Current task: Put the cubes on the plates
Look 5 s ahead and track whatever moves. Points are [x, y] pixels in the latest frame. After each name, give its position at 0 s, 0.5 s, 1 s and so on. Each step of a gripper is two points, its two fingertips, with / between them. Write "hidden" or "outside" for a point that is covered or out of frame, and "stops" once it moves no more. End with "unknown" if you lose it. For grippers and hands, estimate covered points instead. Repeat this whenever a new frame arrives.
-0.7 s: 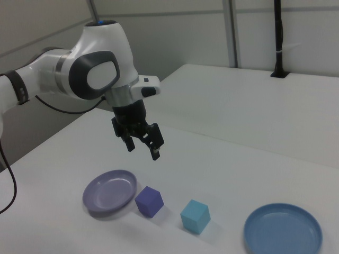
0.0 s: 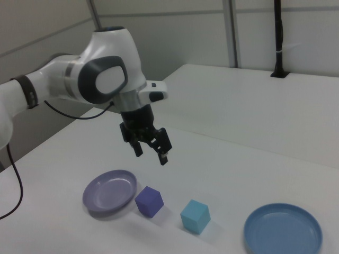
light blue cube: [195, 216] [195, 216] [195, 217] [195, 218] [217, 219] [245, 220] [261, 222] [273, 223] stops
gripper: [165, 163]/[142, 156] [195, 170]/[173, 162] [197, 207]/[174, 199] [205, 226]/[183, 218] [207, 224]/[193, 218] [246, 227]/[231, 216] [276, 223]/[261, 211] [279, 224]/[259, 208] [275, 224]/[251, 204] [219, 206]/[197, 191] [160, 194]/[139, 186]

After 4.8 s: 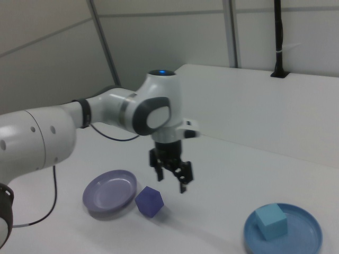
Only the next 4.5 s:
purple cube: [149, 202] [150, 202] [151, 203] [153, 204] [126, 194] [98, 185] [105, 184] [109, 184] stops
gripper: [182, 192]/[161, 182] [147, 202]/[126, 196] [158, 207]/[139, 202] [158, 210]/[144, 205] [135, 195]/[122, 193] [99, 187]/[86, 187] [108, 184]/[93, 184] [115, 176]/[97, 174] [131, 152]/[114, 145] [156, 147]/[135, 138]

